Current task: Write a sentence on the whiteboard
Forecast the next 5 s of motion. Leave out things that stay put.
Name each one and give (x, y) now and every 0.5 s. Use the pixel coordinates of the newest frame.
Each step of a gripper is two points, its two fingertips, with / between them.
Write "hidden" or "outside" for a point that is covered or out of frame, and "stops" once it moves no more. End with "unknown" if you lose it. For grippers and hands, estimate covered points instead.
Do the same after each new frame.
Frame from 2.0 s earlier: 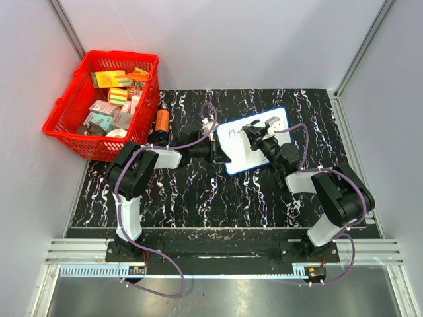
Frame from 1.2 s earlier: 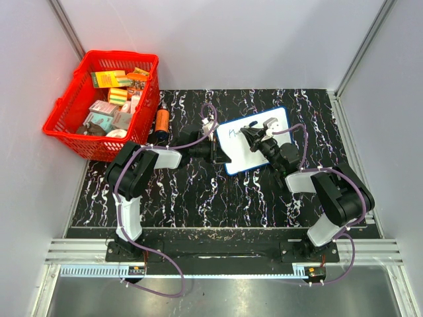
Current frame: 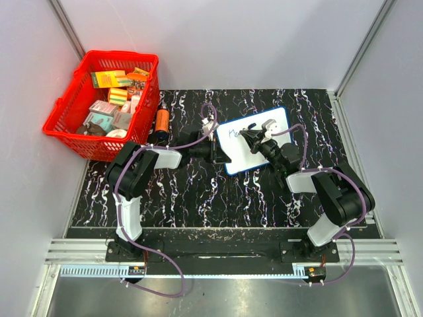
white marker with blue cap: (246, 130) (249, 125) (259, 121) (272, 131) (274, 170) (275, 192) stops
robot's right gripper: (243, 129)/(243, 129) (246, 125)/(246, 125) (261, 116)/(261, 116) (272, 129)/(272, 129) (281, 152)/(290, 149) (291, 154)/(308, 155) (288, 142)/(308, 142) (293, 144)/(313, 147) (293, 144)/(313, 147) (293, 144)/(314, 147) (320, 115)/(338, 127)

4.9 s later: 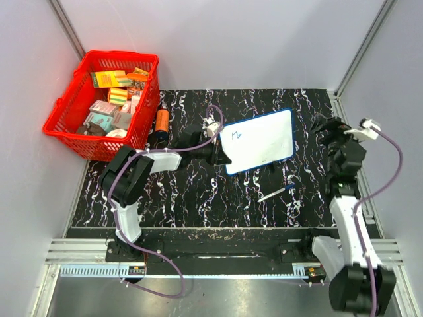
blue-framed whiteboard: (257, 141) (256, 142) (256, 142) (255, 143) (254, 143) (253, 143) (253, 143) (253, 143) (250, 143) stops
white marker with blue cap: (276, 193) (276, 193) (276, 193) (276, 193) (276, 193) (277, 189) (281, 166) (287, 137) (277, 129) (263, 124) (254, 125)
robot's left gripper: (230, 162)/(230, 162) (229, 162)/(229, 163) (229, 162)/(229, 163) (228, 163)/(228, 163) (227, 163)/(227, 164) (226, 164)/(227, 164) (226, 164)/(227, 164) (226, 164)/(227, 164) (221, 162)/(221, 162) stops
robot's right gripper: (318, 115)/(337, 126) (300, 142)/(314, 157) (286, 179)/(298, 195) (274, 183)/(285, 193) (276, 190)/(281, 194) (278, 193)/(278, 193) (283, 160)/(283, 160) (290, 131)/(290, 131) (281, 125)/(281, 125) (263, 120)/(263, 120) (253, 122)/(253, 122)

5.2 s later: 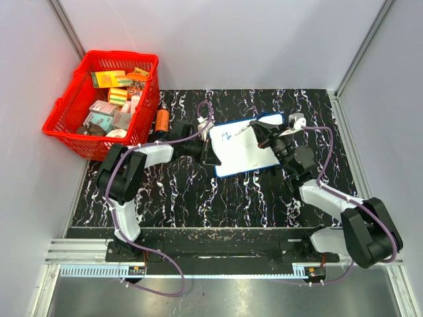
white marker with blue cap: (251, 125) (254, 123) (258, 123) (257, 126) (256, 128) (257, 123) (255, 126) (254, 129) (257, 128) (260, 128) (254, 127)
robot's left gripper: (220, 164)/(220, 164) (219, 165)/(221, 166) (208, 173)/(219, 177) (207, 146)/(223, 157) (240, 135)/(247, 144) (248, 142)/(248, 143) (246, 147)/(246, 148) (239, 143)/(244, 158) (201, 148)/(211, 147) (210, 141)/(215, 139) (218, 140)/(218, 140)
robot's right gripper: (253, 121)/(253, 121) (256, 120)/(256, 120) (260, 120)/(260, 120) (255, 126)/(255, 126) (254, 128)/(254, 128) (246, 133)/(255, 127) (242, 136)/(245, 133) (242, 134)/(242, 134) (255, 129)/(255, 129) (254, 128)/(254, 128) (249, 127)/(249, 127)

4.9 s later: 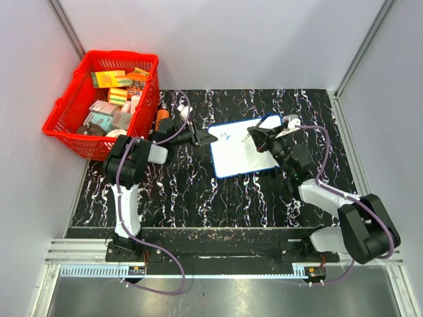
white marker with blue cap: (256, 127) (249, 123) (245, 121) (243, 122) (243, 122) (243, 123) (242, 123) (243, 125) stops
robot's right gripper: (251, 127)/(251, 127) (245, 123)/(245, 123) (240, 119)/(240, 119) (238, 123)/(238, 123) (239, 123)/(239, 123) (238, 123)/(238, 123) (237, 126)/(237, 126) (238, 125)/(238, 125) (239, 123)/(239, 123) (240, 126)/(240, 126) (242, 123)/(242, 123)

